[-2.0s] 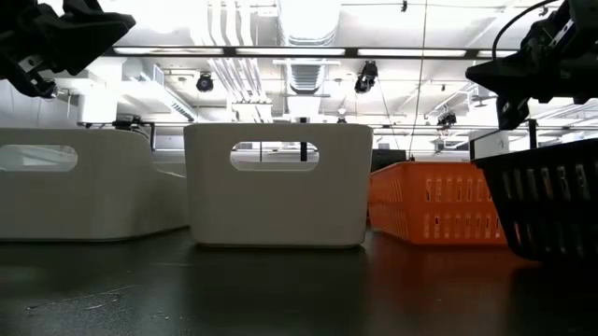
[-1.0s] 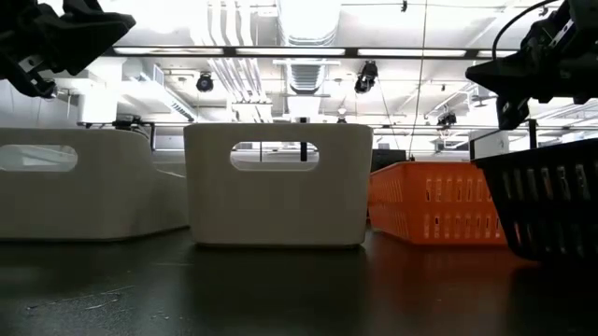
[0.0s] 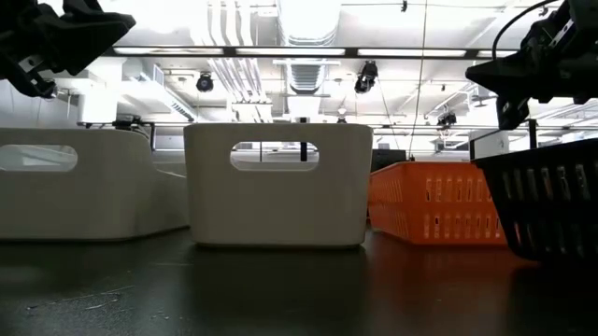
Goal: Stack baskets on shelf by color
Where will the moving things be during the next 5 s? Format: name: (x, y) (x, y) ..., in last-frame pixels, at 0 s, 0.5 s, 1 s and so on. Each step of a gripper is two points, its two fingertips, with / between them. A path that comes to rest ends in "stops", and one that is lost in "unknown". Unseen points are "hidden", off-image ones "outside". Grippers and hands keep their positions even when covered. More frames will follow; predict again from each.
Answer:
left gripper: (134, 21)/(51, 91) (134, 21)/(51, 91) (134, 21)/(51, 91) (134, 21)/(51, 91) (134, 21)/(51, 91) (132, 11)/(51, 82) (132, 6)/(50, 77) (126, 3)/(74, 60) (118, 0)/(109, 43) (114, 0)/(108, 49) (108, 0)/(108, 39)
right gripper: (467, 73)/(504, 128) (467, 73)/(504, 128) (467, 73)/(504, 128) (467, 73)/(504, 128) (467, 73)/(504, 128) (467, 73)/(504, 128) (465, 71)/(505, 125) (465, 57)/(505, 116) (466, 52)/(504, 112) (462, 44)/(499, 103) (453, 25)/(487, 84)

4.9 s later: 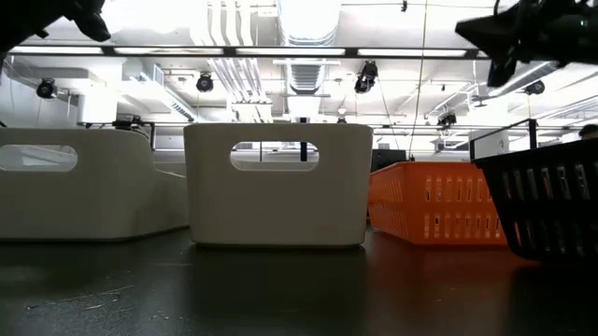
orange slotted basket: (448, 203) (448, 203) (448, 203) (448, 203) (448, 203) (448, 203) (448, 203) (448, 203) (448, 203) (487, 149) (437, 106)
right gripper: (457, 28)/(492, 86) (435, 19)/(466, 74) (418, 25)/(440, 54) (449, 39)/(431, 18) (435, 50)/(415, 22) (420, 60)/(399, 26) (432, 99)/(408, 83) (449, 150)/(425, 159) (417, 174)/(408, 164) (439, 97)/(431, 89) (407, 45)/(403, 41)

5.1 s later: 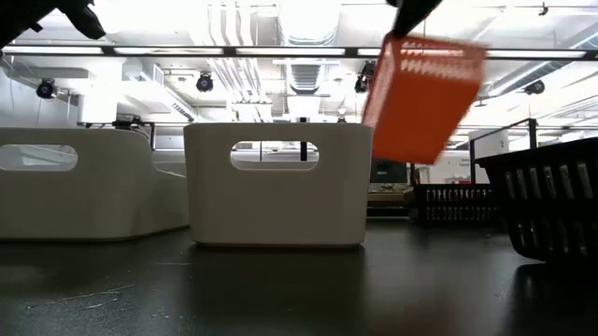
orange slotted basket: (422, 98) (377, 136) (347, 166) (343, 175) hidden hidden hidden hidden hidden hidden hidden
right gripper: (398, 36)/(394, 33) (356, 102)/(353, 99) (329, 139)/(327, 136) (331, 157)/(328, 154) (349, 156)/(343, 154) (367, 155)/(359, 153) (352, 157)/(345, 156) (348, 139)/(352, 140) (356, 105)/(377, 112) (364, 72)/(403, 84) (420, 37)/(442, 69)

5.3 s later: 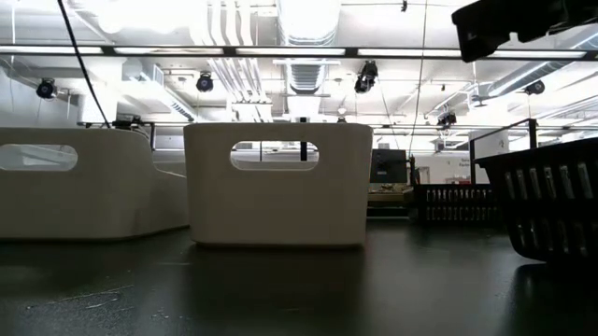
white basket with handle cutouts: (278, 185) (278, 185) (278, 185) (278, 185) (279, 174) (301, 132) (389, 27) (405, 47) (417, 104) (412, 136) (407, 150)
left gripper: outside (241, 37)/(305, 43) (263, 85)/(262, 64) (264, 161)/(257, 133) (264, 158)/(276, 143) (278, 114)/(281, 108) outside (405, 19)/(406, 22) (422, 80)/(418, 78) (424, 115)/(420, 113) (422, 131)/(418, 129)
right gripper: (453, 17)/(466, 60) (461, 25)/(470, 64) (463, 28)/(472, 65) (464, 30)/(473, 68) (465, 33)/(475, 71) (469, 36)/(480, 73) (488, 28)/(496, 63) (512, 0)/(515, 21) (520, 0)/(524, 16) stops

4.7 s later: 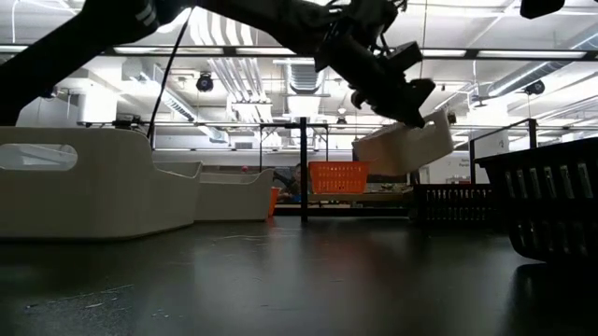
white basket with handle cutouts: (405, 145) (409, 154) (407, 157) (408, 165) (409, 170) stops
left gripper: (420, 126)/(417, 124) (422, 134)/(419, 133) (419, 138)/(415, 137) (418, 141)/(408, 136) (421, 117)/(403, 111) outside outside outside outside outside outside
right gripper: (521, 0)/(526, 17) (521, 0)/(526, 15) (521, 0)/(526, 14) (521, 0)/(526, 14) (521, 0)/(525, 16) (494, 11)/(498, 24) (450, 30)/(454, 37) (407, 49)/(411, 50) (378, 101)/(384, 101) (380, 145)/(389, 146) (375, 163)/(390, 164)

